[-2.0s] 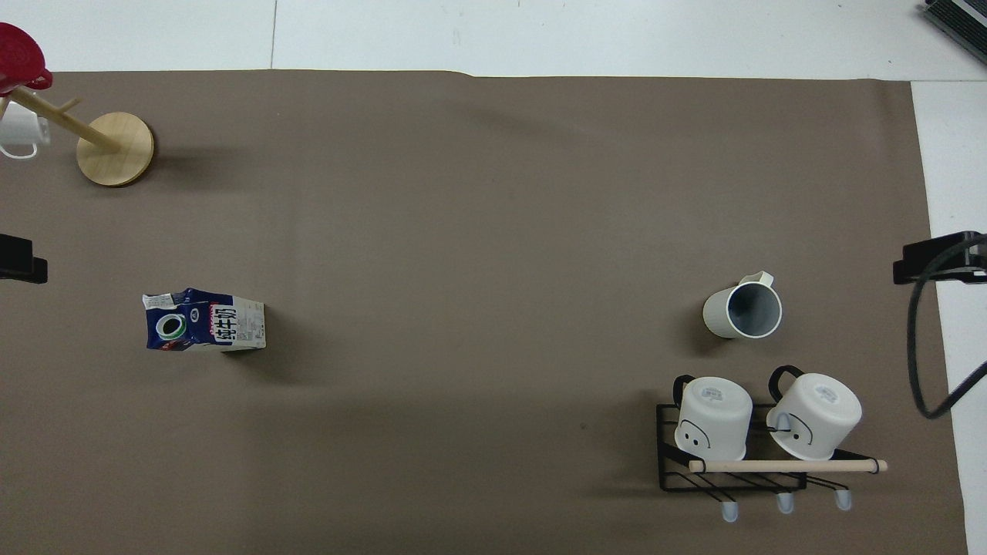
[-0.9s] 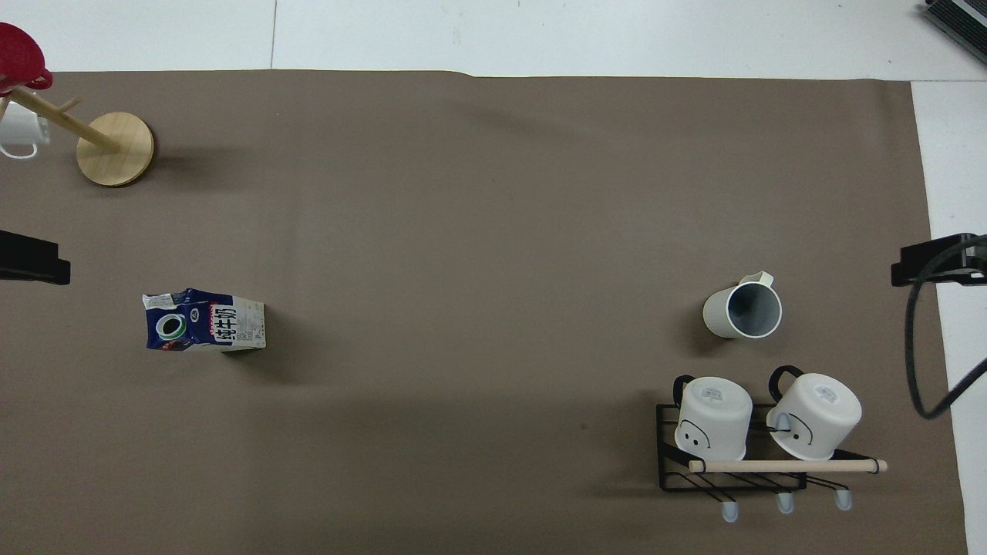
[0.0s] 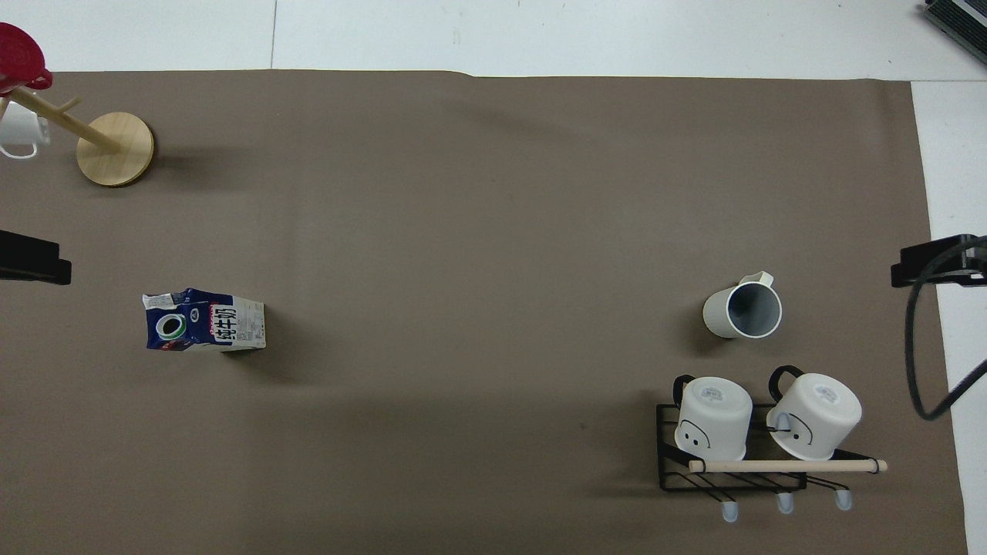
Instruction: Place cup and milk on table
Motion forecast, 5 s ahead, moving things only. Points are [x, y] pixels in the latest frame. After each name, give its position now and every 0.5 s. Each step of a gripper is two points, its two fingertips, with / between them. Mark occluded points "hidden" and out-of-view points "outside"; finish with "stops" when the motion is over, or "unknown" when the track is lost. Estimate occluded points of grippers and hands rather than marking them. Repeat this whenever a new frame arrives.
white cup with dark interior: [743, 308] [743, 308] [743, 308] [743, 308] [743, 308] [743, 308] [743, 308] [743, 308] [743, 308] [741, 292] [741, 272]
robot's right gripper: outside/[901, 275] outside/[901, 276] outside/[901, 276] outside/[893, 275] [887, 276]/[810, 272] [783, 289]/[720, 292] [756, 303]/[698, 306] [747, 299]/[692, 303] [725, 301]/[708, 302] [714, 280]/[712, 279] [724, 262]/[722, 261]

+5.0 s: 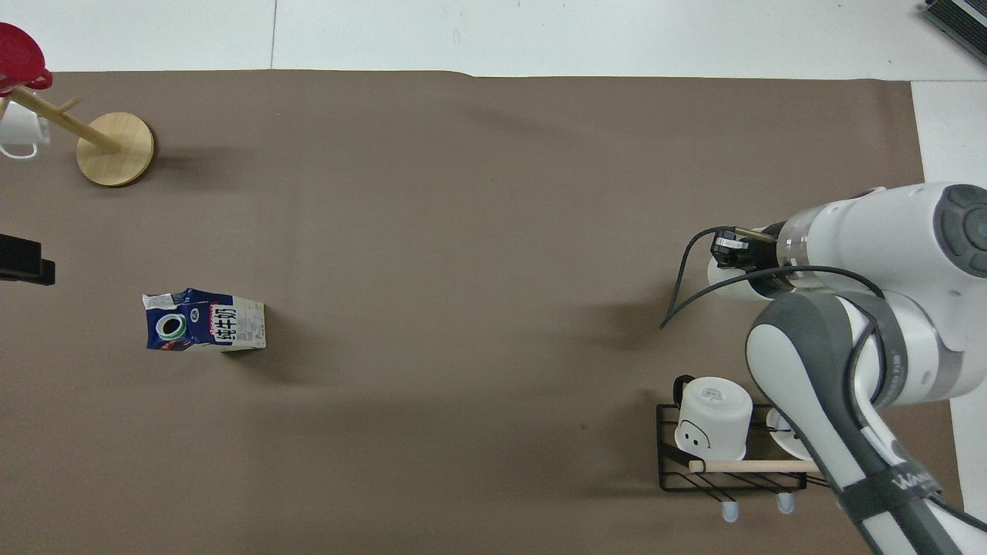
white cup with dark interior: [746, 271] [683, 275] hidden hidden hidden hidden hidden [514, 316] stops
blue and white milk carton: [205, 321] [205, 321] [205, 321] [205, 321] [205, 321] [205, 321] [205, 321] [205, 321] [205, 321] [215, 313] [331, 301]
robot's left gripper: [51, 272]/outside [40, 272]/outside [63, 290]/outside [102, 297]/[15, 307] [159, 299]/[80, 304] [177, 299]/[103, 303] [208, 312]/[140, 310] [214, 305]/[148, 303] [208, 303]/[169, 301] [227, 294]/[194, 294] [336, 283]/[306, 286]
robot's right gripper: [727, 262]/[725, 261] [663, 267]/[661, 266] [568, 281]/[565, 280] [501, 299]/[499, 298] [495, 303]/[493, 302] [493, 309]/[491, 308] [498, 311]/[494, 309] [521, 310]/[477, 294] [605, 280]/[541, 265] [732, 257]/[662, 251] [864, 265]/[786, 259]

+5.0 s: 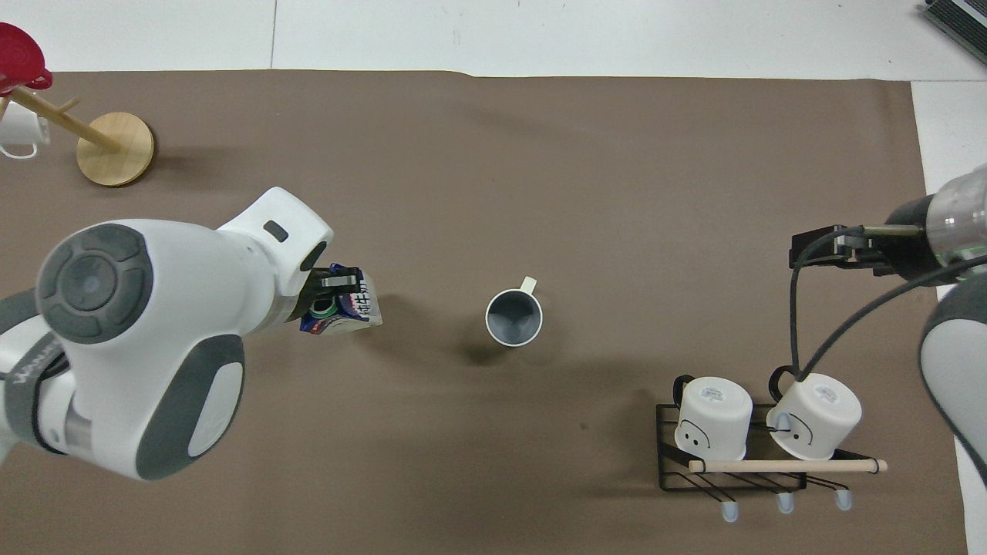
blue and white milk carton: [339, 301] [417, 298] [434, 304] [435, 309] [427, 314] stops
robot's left gripper: [344, 281]/[314, 285] [427, 277]/[399, 281] [441, 283]/[411, 287] [446, 290]/[409, 292] [439, 299]/[402, 299] [444, 295]/[392, 298] [433, 291]/[365, 297] [367, 308]/[291, 317] [215, 303]/[128, 306] [109, 311]/[16, 318] [93, 318]/outside
robot's right gripper: [871, 265]/[792, 259] [982, 273]/[893, 264] outside/[960, 283] outside/[906, 289] stops

